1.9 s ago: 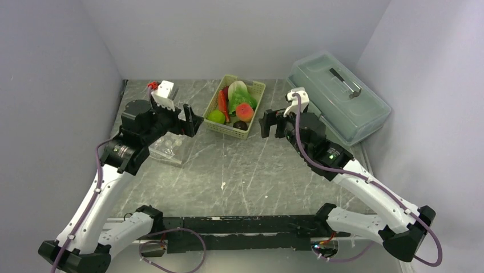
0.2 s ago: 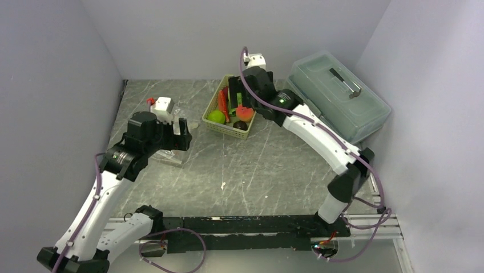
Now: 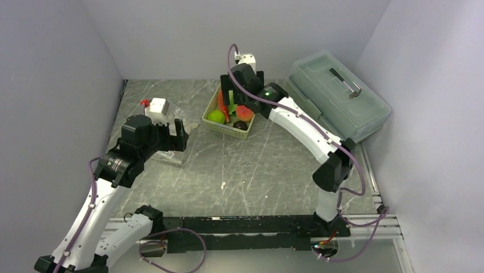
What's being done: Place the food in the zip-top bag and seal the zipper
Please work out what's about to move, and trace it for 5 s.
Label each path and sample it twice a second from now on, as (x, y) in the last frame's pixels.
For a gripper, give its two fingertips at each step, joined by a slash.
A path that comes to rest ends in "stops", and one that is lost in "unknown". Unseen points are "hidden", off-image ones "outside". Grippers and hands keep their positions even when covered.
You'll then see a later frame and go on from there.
pale green plastic basket: (234, 106) (234, 106) (234, 106) (234, 106) (234, 106) (234, 106) (234, 106) (232, 102) (230, 97) (241, 104) (255, 117)
orange-red peach: (244, 112) (244, 112) (244, 112) (244, 112) (244, 112) (244, 112) (244, 112) (244, 106) (243, 96) (254, 103) (269, 119)
green and white lettuce: (240, 96) (240, 96) (240, 96) (240, 96) (240, 96) (240, 96) (240, 96) (235, 92) (229, 87) (238, 94) (253, 106)
dark round plum: (240, 126) (240, 126) (240, 126) (240, 126) (240, 126) (240, 126) (239, 126) (242, 119) (245, 109) hidden hidden
purple-red sweet potato: hidden hidden hidden (225, 94) (225, 94) (225, 94) (225, 94) (219, 92) (210, 91) (219, 97) (233, 109)
robot's right gripper: (228, 97)/(252, 94) (211, 100)/(234, 99) (200, 104)/(221, 104) (197, 109)/(217, 108) (200, 113)/(215, 112) (203, 113)/(215, 112) (204, 111)/(214, 110) (206, 110)/(209, 110) (213, 112)/(213, 112) (224, 120)/(225, 120) (239, 134)/(239, 134)

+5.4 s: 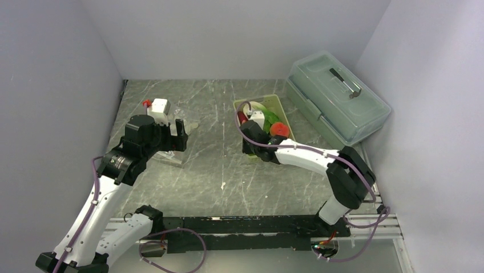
pale green plastic basket: (265, 126) (273, 135) (279, 141) stops
orange-red peach: (280, 131) (289, 141) (295, 148) stops
green and white lettuce: (263, 116) (272, 125) (278, 131) stops
purple-red sweet potato: (244, 119) (253, 127) (258, 132) stops
robot's left gripper: (163, 133)/(187, 136) (164, 133)/(187, 136) (164, 133)/(187, 136) (164, 133)/(188, 136) (163, 134)/(187, 135) (163, 142)/(184, 135) (164, 158)/(179, 146) (160, 164)/(168, 151) (158, 162)/(163, 151) (157, 156)/(161, 146) (157, 150)/(159, 144)
robot's right gripper: (246, 145)/(246, 145) (254, 155)/(255, 155) (256, 160)/(260, 160) (252, 157)/(262, 157) (247, 146)/(261, 146) (244, 143)/(263, 141) (248, 147)/(266, 143) (246, 152)/(265, 148) (244, 154)/(262, 148) stops

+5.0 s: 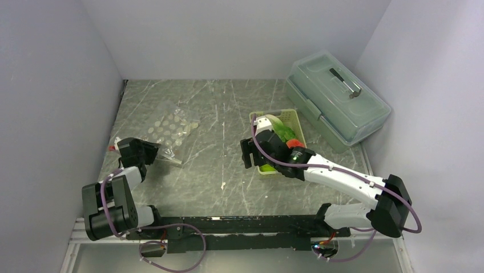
clear dotted zip-top bag: (171, 133) (171, 131) (176, 131) (180, 135) (184, 137) (188, 139) (189, 140) (191, 142) stops
robot's left gripper: (157, 151)/(159, 144) (158, 144)/(158, 144) (162, 138)/(162, 138) (166, 140)/(166, 140) (167, 141)/(167, 141) (169, 140)/(169, 140) (173, 143)/(173, 143) (174, 146)/(174, 146) (176, 146)/(176, 146) (178, 146)/(178, 146) (180, 147)/(180, 147)
robot's right gripper: (243, 157)/(261, 151) (242, 159)/(259, 152) (236, 162)/(252, 153) (215, 161)/(230, 149) (195, 161)/(210, 148) (186, 162)/(201, 149) (179, 160)/(193, 147) (176, 162)/(190, 149) (173, 162)/(187, 149) (178, 158)/(189, 149) (185, 151)/(186, 151)

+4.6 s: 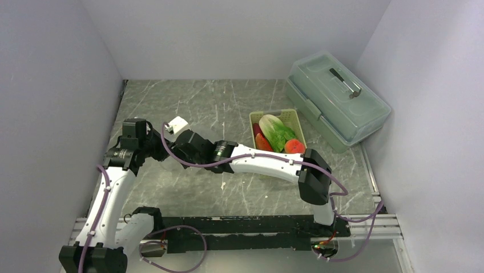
clear dotted zip-top bag: (193, 143) (194, 141) (199, 139) (205, 136) (206, 135) (206, 134) (202, 136) (198, 138) (193, 135) stops
robot's left gripper: (179, 147)/(179, 147) (178, 147)/(180, 145) (173, 146)/(184, 135) (174, 154)/(187, 142) (179, 156)/(190, 143) (184, 150)/(191, 141) (189, 145)/(189, 145) (183, 143)/(183, 143) (177, 136)/(177, 136) (175, 133)/(175, 133) (177, 138)/(177, 138)
robot's right gripper: (180, 156)/(189, 149) (186, 151)/(186, 150) (195, 147)/(195, 146) (206, 136)/(206, 136) (212, 136)/(212, 136) (213, 135)/(213, 135) (210, 136)/(211, 136) (200, 141)/(211, 136) (188, 133)/(203, 126) (182, 133)/(198, 125) (181, 133)/(194, 126)

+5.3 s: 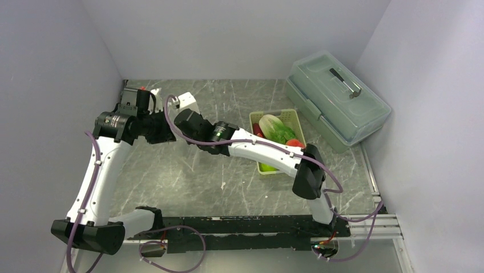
clear dotted zip-top bag: (191, 134) (193, 136) (198, 136) (200, 137) (202, 138) (202, 138) (199, 138) (186, 137) (184, 140) stops
robot's left gripper: (176, 139)/(176, 139) (170, 139)/(170, 139) (170, 135)/(170, 135) (176, 129)/(176, 129) (181, 133)/(181, 133) (186, 133)/(186, 133) (185, 130)/(185, 130) (172, 122)/(172, 122) (171, 125)/(171, 125) (173, 127)/(173, 127) (176, 131)/(176, 131)
robot's right gripper: (188, 131)/(195, 128) (206, 130)/(206, 130) (219, 127)/(219, 127) (218, 128)/(218, 128) (220, 136)/(223, 136) (215, 131)/(226, 129) (219, 126)/(232, 123) (232, 133)/(247, 130) (255, 137)/(273, 133) (270, 145)/(294, 143) (280, 146)/(303, 145)

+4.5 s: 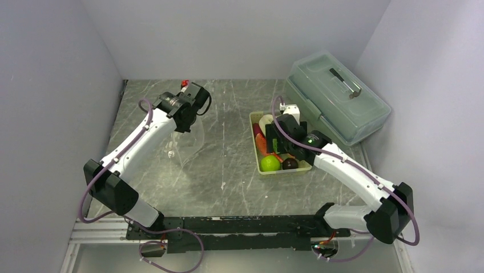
orange-red peach: (295, 148) (295, 148) (295, 149) (294, 149) (294, 149) (295, 144) (278, 133) (252, 127) (230, 128) (215, 133) (203, 137)
robot's left gripper: (174, 128)/(174, 128) (176, 130)/(176, 130) (176, 129)/(176, 129) (176, 129)/(176, 129) (176, 129)/(176, 129) (177, 129)/(177, 129) (176, 129)/(176, 129) (178, 130)/(178, 130) (182, 130)/(182, 130) stops
robot's right gripper: (271, 145)/(295, 143) (281, 146)/(304, 145) (284, 147)/(305, 146) (284, 149)/(304, 148) (285, 150)/(303, 149) (287, 142)/(306, 142) (271, 133)/(291, 131) (247, 127)/(265, 123) (226, 132)/(241, 125) (209, 139)/(223, 131) (198, 142)/(212, 134)

